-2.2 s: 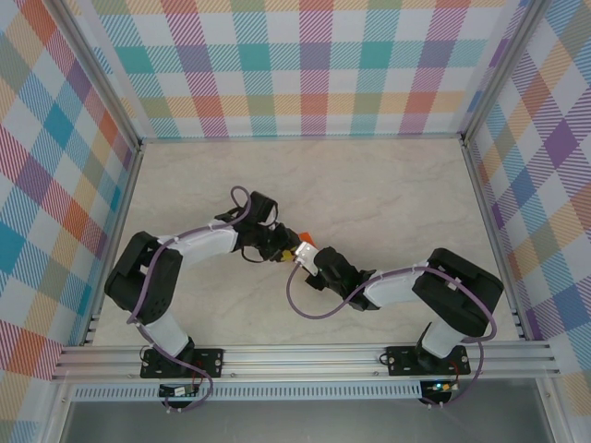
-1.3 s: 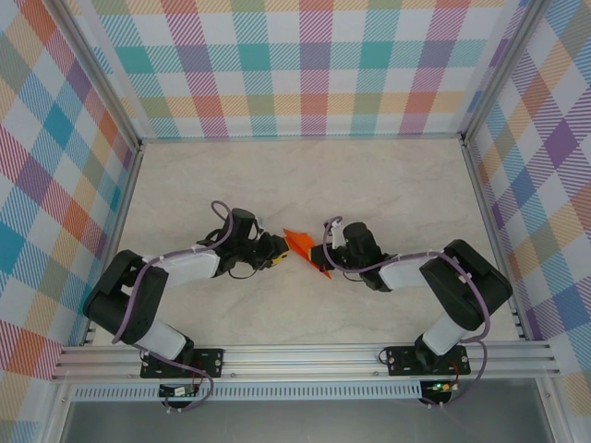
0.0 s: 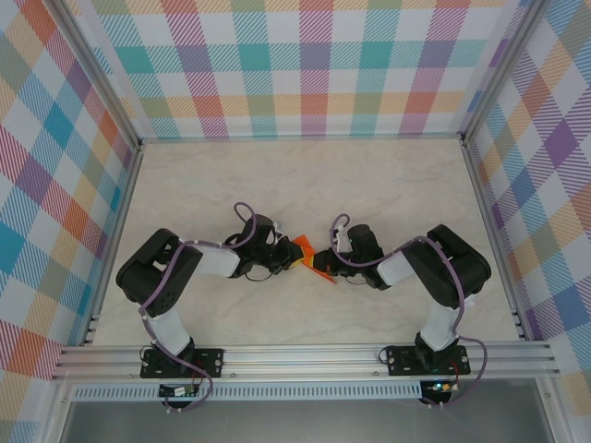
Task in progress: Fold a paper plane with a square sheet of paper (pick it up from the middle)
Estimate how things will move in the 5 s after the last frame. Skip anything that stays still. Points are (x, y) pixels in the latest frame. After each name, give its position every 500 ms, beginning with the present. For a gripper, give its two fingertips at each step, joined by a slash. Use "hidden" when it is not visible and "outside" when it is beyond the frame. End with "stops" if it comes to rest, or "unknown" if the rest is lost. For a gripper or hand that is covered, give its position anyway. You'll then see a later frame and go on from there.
robot's right gripper: (310, 262)/(310, 262) (310, 263)/(310, 263) (309, 263)/(313, 264) (315, 269)/(322, 269) (317, 270)/(320, 270) (319, 268)/(319, 268) (318, 267)/(319, 267) (319, 269)/(320, 269) (322, 272)/(326, 273) (325, 273)/(327, 273) (325, 264)/(331, 265)

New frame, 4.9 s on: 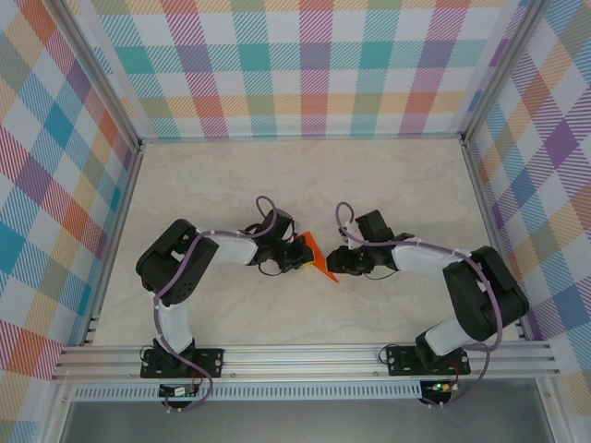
robot's right gripper: (326, 268)/(333, 269) (320, 271)/(320, 271) (324, 273)/(324, 273) (326, 272)/(326, 272) (327, 271)/(327, 271) (326, 274)/(326, 274) (330, 275)/(330, 275) (331, 275)/(331, 275) (334, 277)/(334, 277) stops

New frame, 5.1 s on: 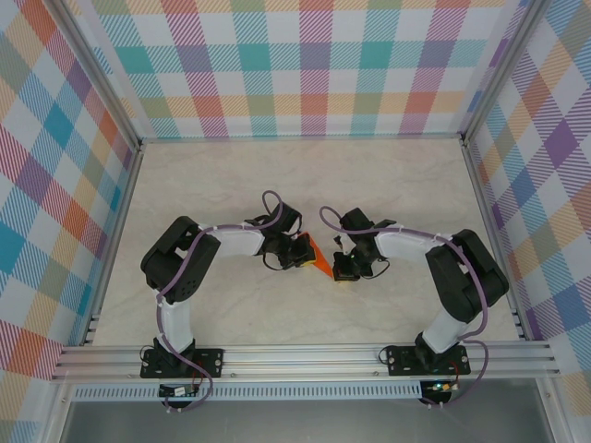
robot's left gripper: (313, 261)/(313, 261) (313, 261)/(313, 261) (313, 261)/(313, 261) (313, 261)/(313, 261) (314, 260)/(314, 260) (315, 262)/(315, 261) (321, 264)/(322, 264) (320, 264)/(320, 264) (313, 256)/(314, 256) (299, 245)/(300, 245) (282, 235)/(283, 234)
robot's right gripper: (338, 279)/(338, 279) (335, 275)/(336, 275) (323, 266)/(324, 266) (326, 269)/(326, 269) stops

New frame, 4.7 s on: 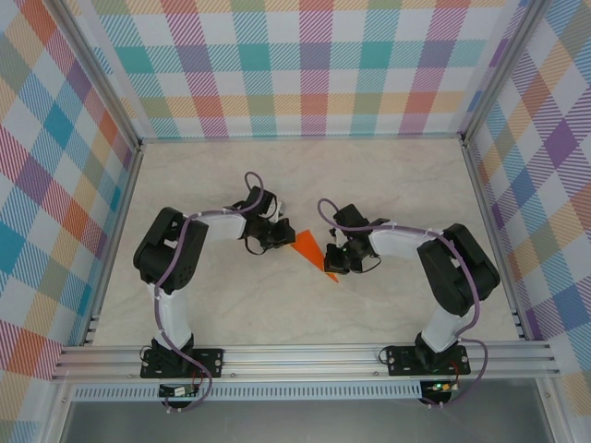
robot's left gripper: (292, 241)/(293, 240) (268, 227)/(269, 226) (303, 243)/(304, 243) (305, 251)/(305, 251) (278, 233)/(278, 233) (278, 222)/(278, 222) (302, 249)/(302, 249) (302, 249)/(302, 249) (301, 248)/(301, 248) stops
robot's right gripper: (329, 274)/(329, 274) (324, 270)/(324, 270) (320, 269)/(320, 269) (321, 269)/(321, 269) (319, 270)/(319, 270) (318, 268)/(318, 268) (318, 268)/(318, 268) (310, 261)/(310, 261) (313, 267)/(313, 267) (325, 281)/(325, 281) (332, 272)/(344, 273)

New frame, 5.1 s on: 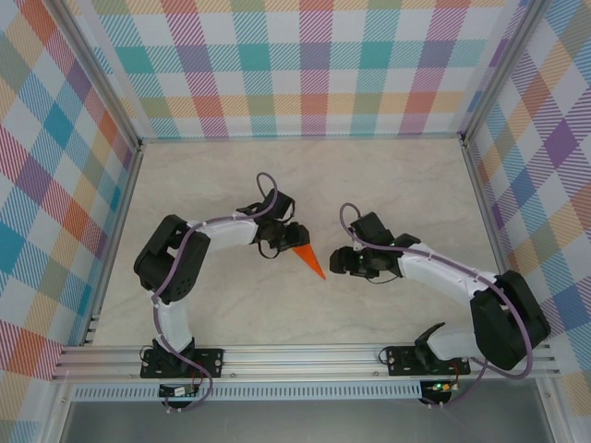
orange folded paper plane: (303, 247) (303, 247) (303, 247) (303, 247) (303, 247) (305, 246) (313, 242) (321, 237) (334, 249) (333, 254) (327, 256)
robot's left gripper: (296, 244)/(306, 241) (285, 238)/(310, 235) (288, 244)/(320, 245) (289, 247)/(312, 248) (285, 247)/(309, 245) (287, 245)/(306, 242) (291, 249)/(298, 247) (303, 235)/(303, 235) (327, 240)/(327, 240) (321, 252)/(321, 252) (316, 255)/(316, 255)
robot's right gripper: (334, 266)/(350, 269) (347, 247)/(377, 255) (359, 247)/(389, 260) (361, 251)/(390, 265) (359, 252)/(388, 266) (356, 254)/(385, 268) (356, 256)/(385, 269) (356, 247)/(385, 262) (348, 241)/(367, 250) (334, 252)/(344, 256) (327, 257)/(338, 260)

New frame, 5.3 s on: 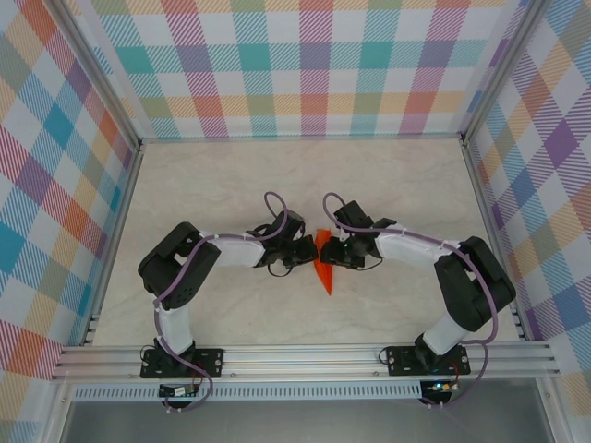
orange folded paper plane: (324, 258) (324, 258) (325, 258) (325, 258) (325, 258) (327, 257) (331, 256) (335, 254) (337, 255) (334, 243) (330, 214)
robot's left gripper: (316, 255)/(316, 255) (315, 255)/(315, 255) (315, 255)/(315, 255) (315, 255)/(315, 255) (316, 253)/(316, 253) (316, 253)/(316, 253) (310, 252)/(317, 248) (270, 247)/(294, 237) (260, 251)/(289, 241) (254, 253)/(283, 243) (241, 247)/(272, 236)
robot's right gripper: (324, 260)/(336, 262) (324, 248)/(336, 250) (321, 262)/(334, 264) (318, 266)/(332, 268) (320, 270)/(332, 271) (327, 269)/(333, 270) (330, 268)/(332, 268) (338, 261)/(342, 261) (338, 265)/(342, 265) (336, 251)/(337, 251) (331, 218)/(333, 218)

